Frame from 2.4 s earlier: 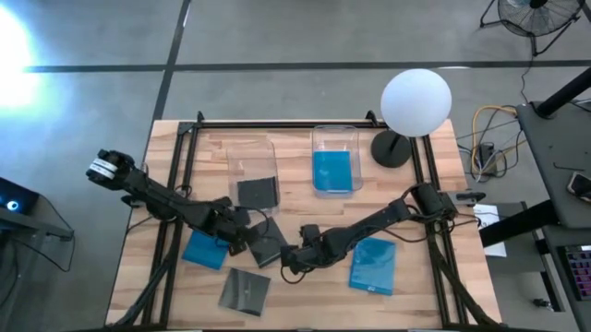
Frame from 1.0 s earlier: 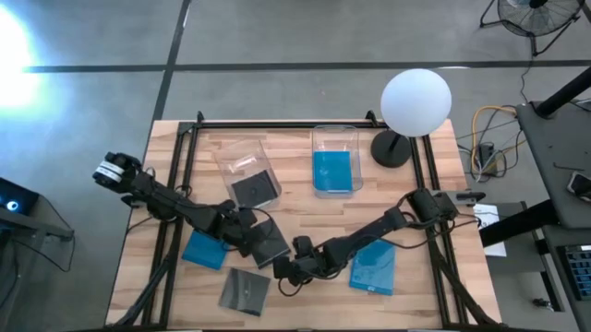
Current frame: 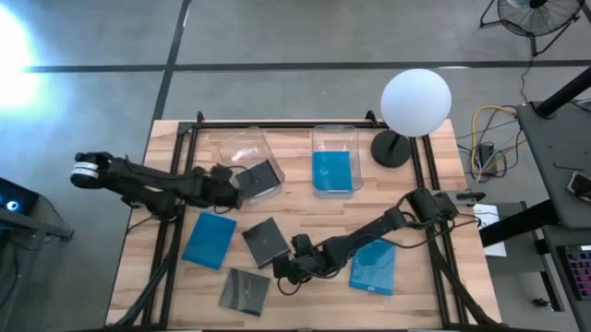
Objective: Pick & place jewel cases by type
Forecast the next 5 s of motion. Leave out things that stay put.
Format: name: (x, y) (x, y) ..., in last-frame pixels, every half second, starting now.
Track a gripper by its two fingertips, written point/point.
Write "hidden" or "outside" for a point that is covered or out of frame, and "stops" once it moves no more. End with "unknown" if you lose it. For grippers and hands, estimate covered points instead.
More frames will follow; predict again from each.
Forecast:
clear plastic bin: (251, 167) (258, 164) (265, 161) (271, 159) stops
black jewel case: (258, 181) (264, 178) (270, 175) (275, 172) stops
robot's left gripper: (227, 181)/(227, 181) (219, 163)/(219, 163) (235, 151)/(235, 151) (226, 156)/(226, 156) (238, 191)/(238, 192) (248, 224)/(248, 224) (245, 236)/(245, 236) stops
robot's right gripper: (280, 266)/(291, 264) (280, 267)/(291, 266) (280, 268)/(291, 267) (279, 267)/(289, 266) (274, 265)/(284, 267) (273, 255)/(283, 258) (271, 249)/(281, 252) (264, 251)/(274, 247) (256, 246)/(265, 238) (253, 238)/(259, 225) (248, 241)/(256, 234)

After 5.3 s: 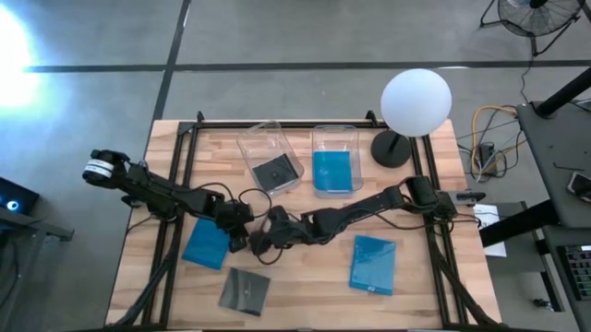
black jewel case: (261, 239) (261, 235) (261, 234) (264, 205) (273, 168) (274, 161) (270, 163) stops
glossy black jewel case: (245, 291) (245, 291) (245, 291) (245, 291) (245, 291) (245, 291) (245, 291) (245, 291) (245, 291) (253, 287) (274, 274)
blue jewel case: (210, 240) (210, 240) (210, 240) (210, 240) (210, 240) (210, 240) (210, 240) (210, 240) (210, 240) (215, 236) (227, 225)
robot's left gripper: (248, 235)/(248, 235) (249, 233)/(249, 233) (245, 229)/(245, 229) (229, 222)/(229, 222) (236, 207)/(236, 207) (237, 207)/(237, 207) (237, 207)/(237, 207) (231, 227)/(231, 227) (205, 285)/(205, 285) (214, 305)/(214, 305) (261, 273)/(261, 273)
robot's right gripper: (249, 240)/(258, 237) (258, 240)/(267, 238) (265, 243)/(267, 242) (267, 229)/(268, 229) (274, 162)/(275, 162) (265, 161)/(267, 165) (254, 189)/(264, 193) (289, 246)/(300, 241) (285, 267)/(296, 260) (284, 285)/(294, 278) (290, 289)/(301, 283)

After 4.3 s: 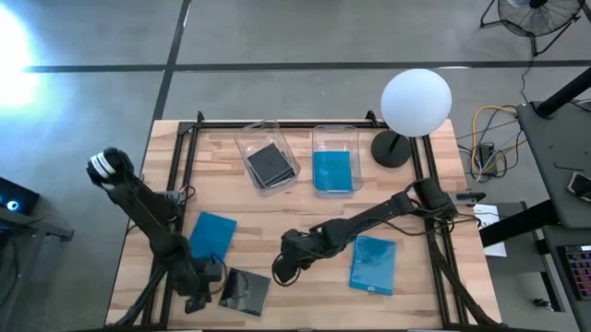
glossy black jewel case: (245, 291) (266, 279) (287, 267) (295, 262) (295, 263) (292, 265) (290, 266) (290, 272) (278, 299) (275, 305) (276, 305)
blue jewel case: (210, 240) (222, 229) (234, 219) (239, 215) stops
robot's left gripper: (209, 303)/(209, 303) (242, 296)/(242, 296) (254, 273)/(254, 273) (262, 256)/(262, 256) (268, 272)/(268, 272) (261, 283)/(261, 283) (264, 270)/(264, 270) (270, 282)/(270, 282) (281, 282)/(281, 282) (253, 282)/(253, 282) (242, 314)/(242, 314)
robot's right gripper: (281, 274)/(291, 268) (287, 293)/(297, 286) (301, 281)/(313, 278) (306, 274)/(318, 276) (301, 269)/(312, 270) (306, 267)/(318, 266) (303, 272)/(314, 272) (303, 278)/(314, 276) (305, 286)/(315, 280) (304, 291)/(313, 283) (297, 312)/(301, 301)

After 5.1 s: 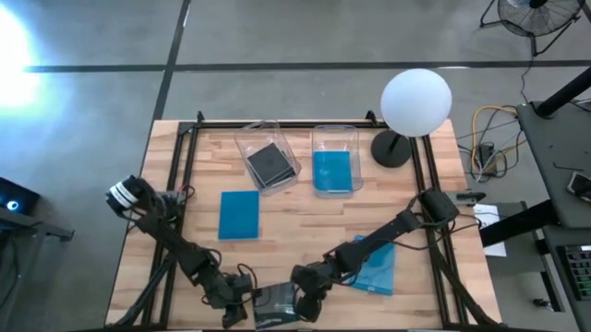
glossy black jewel case: (276, 305) (299, 285) (331, 255) (330, 254) (329, 250) (325, 251) (317, 257) (309, 259) (300, 254) stops
light blue jewel case: (372, 265) (372, 265) (388, 266) stops
robot's left gripper: (246, 319)/(246, 319) (274, 295)/(274, 295) (280, 277)/(280, 277) (285, 275)/(285, 275) (299, 262)/(299, 262) (295, 250)/(295, 250) (295, 262)/(295, 262) (290, 254)/(290, 254) stops
robot's right gripper: (299, 317)/(303, 306) (298, 310)/(303, 300) (307, 279)/(315, 270) (329, 243)/(338, 239) (337, 240)/(346, 236) (348, 237)/(353, 237) (331, 248)/(334, 247) (325, 256)/(327, 255) (299, 252)/(301, 250) stops

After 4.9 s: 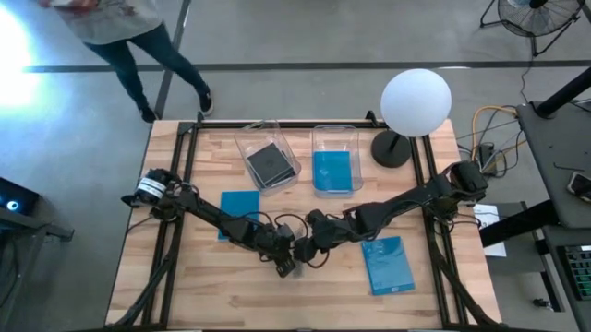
glossy black jewel case: (300, 254) (299, 256) (297, 260) (295, 262) (295, 263) (294, 256) (278, 181) (269, 164) (265, 162) stops
robot's left gripper: (289, 257)/(289, 257) (284, 251)/(284, 251) (282, 248)/(282, 248) (283, 250)/(283, 250) (284, 250)/(284, 250) (271, 246)/(271, 246) (245, 223)/(245, 223) (230, 196)/(230, 196) (227, 194)/(227, 194) (227, 192)/(227, 192) (211, 215)/(211, 215)
robot's right gripper: (293, 252)/(303, 247) (297, 253)/(306, 249) (298, 254)/(302, 252) (295, 256)/(299, 255) (297, 256)/(298, 256) (295, 250)/(296, 250) (283, 177)/(284, 178) (277, 146)/(278, 147) (263, 152)/(265, 155) (260, 171)/(268, 174) (258, 223)/(266, 219)

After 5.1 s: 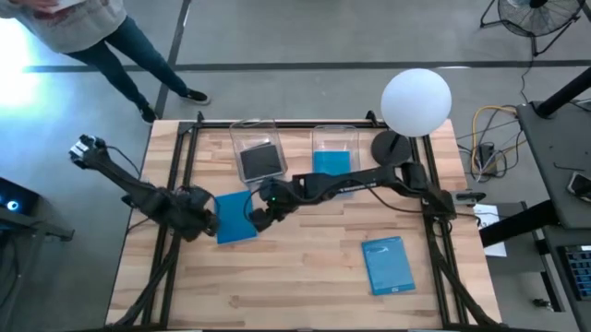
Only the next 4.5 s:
blue jewel case: (235, 217) (254, 228) (262, 248) (263, 252) (265, 259) (268, 262) (272, 241) (287, 195) (326, 143) (335, 166)
robot's left gripper: (213, 218)/(213, 218) (231, 229)/(231, 229) (257, 235)/(257, 235) (246, 222)/(246, 222) (243, 250)/(243, 250) (242, 264)/(242, 264) (252, 263)/(252, 263) (244, 248)/(244, 248) (244, 242)/(244, 242) (244, 239)/(244, 239)
robot's right gripper: (255, 225)/(262, 221) (257, 234)/(264, 229) (285, 250)/(293, 244) (285, 277)/(293, 273) (286, 273)/(295, 273) (275, 261)/(283, 260) (272, 257)/(277, 256) (283, 184)/(283, 184) (330, 144)/(330, 144) (340, 156)/(344, 154)

